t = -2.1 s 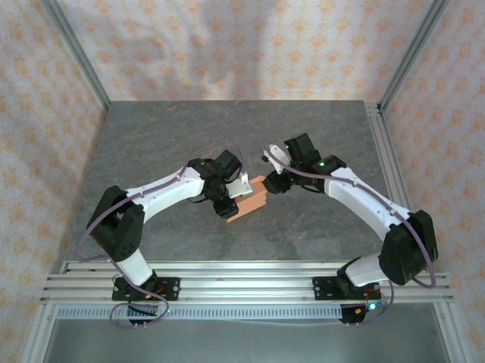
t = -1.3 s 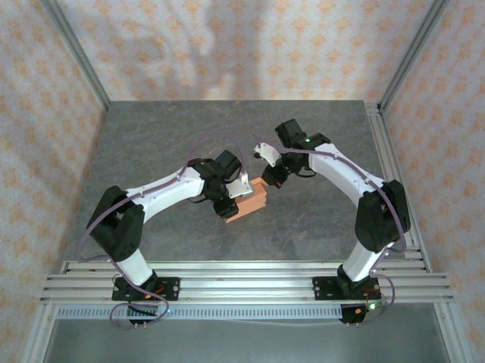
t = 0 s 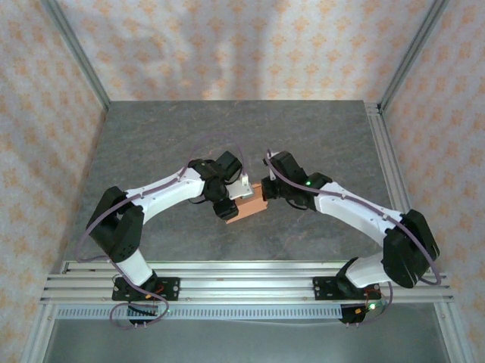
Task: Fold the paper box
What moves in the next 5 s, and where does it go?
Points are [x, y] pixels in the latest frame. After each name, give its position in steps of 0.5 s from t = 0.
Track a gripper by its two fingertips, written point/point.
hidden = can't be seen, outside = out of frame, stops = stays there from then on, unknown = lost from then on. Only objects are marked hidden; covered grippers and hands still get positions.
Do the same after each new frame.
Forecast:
robot's left gripper: [228, 203]/[233, 214] [227, 201]/[235, 215] [219, 181]/[241, 197] [212, 196]/[224, 197] [218, 201]/[223, 202] [223, 202]/[223, 202] [213, 195]/[222, 195] [218, 199]/[221, 199] [221, 198]/[221, 198] stops

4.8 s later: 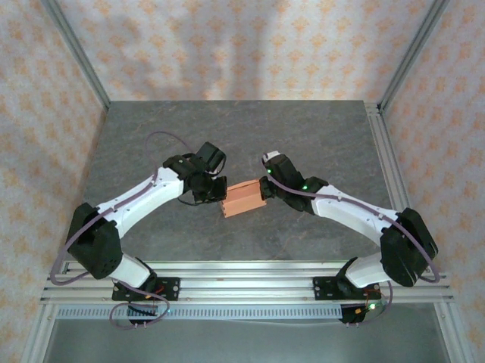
robot's left gripper: [222, 198]/[222, 198] [223, 199]/[223, 199] [221, 194]/[236, 191] [219, 194]/[229, 192] [210, 193]/[224, 189] [217, 196]/[225, 193] [217, 197]/[225, 194] [218, 197]/[226, 194] [220, 198]/[227, 196] [216, 200]/[228, 197] [208, 209]/[226, 204]
robot's right gripper: [265, 181]/[265, 181] [265, 183]/[265, 183] [264, 184]/[264, 184] [264, 184]/[265, 184] [263, 184]/[263, 184] [263, 184]/[263, 184] [260, 187]/[271, 183] [254, 177]/[274, 173] [261, 182]/[268, 182] [261, 179]/[264, 179] [260, 179]/[262, 179]

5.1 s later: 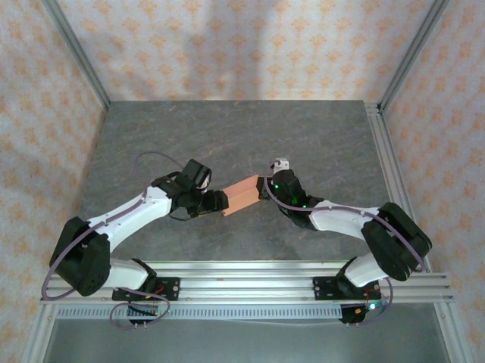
salmon-pink paper box: [241, 195] [241, 195] [241, 195] [242, 194] [243, 194] [243, 194] [244, 194] [240, 181] [233, 170] stops
robot's left gripper: [208, 210]/[225, 206] [213, 200]/[223, 197] [221, 199]/[222, 199] [210, 198]/[226, 194] [209, 160]/[232, 174] [225, 178]/[236, 199] [229, 191]/[234, 201] [223, 183]/[227, 192] [219, 169]/[223, 180] [211, 159]/[227, 181] [150, 157]/[179, 161]
robot's right gripper: [260, 179]/[262, 179] [260, 179]/[263, 179] [261, 179]/[263, 178] [258, 179]/[270, 179] [272, 166]/[288, 172] [281, 165]/[296, 174] [278, 165]/[294, 173] [278, 166]/[294, 173] [280, 168]/[295, 176] [282, 165]/[303, 174] [318, 165]/[344, 171]

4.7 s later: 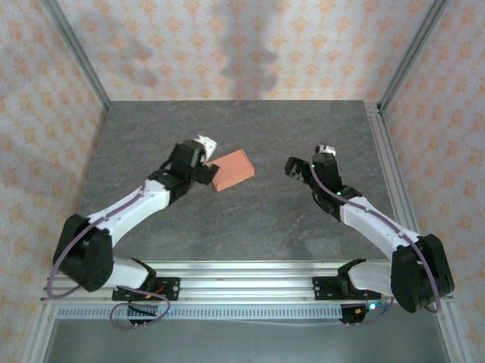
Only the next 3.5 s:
robot's left gripper: [187, 150]/[211, 165] [144, 164]/[172, 166] [146, 167]/[173, 166] [164, 159]/[188, 160] [159, 166]/[183, 167] [148, 169]/[174, 168] stops
robot's right gripper: [292, 162]/[317, 169] [332, 167]/[358, 174] stops

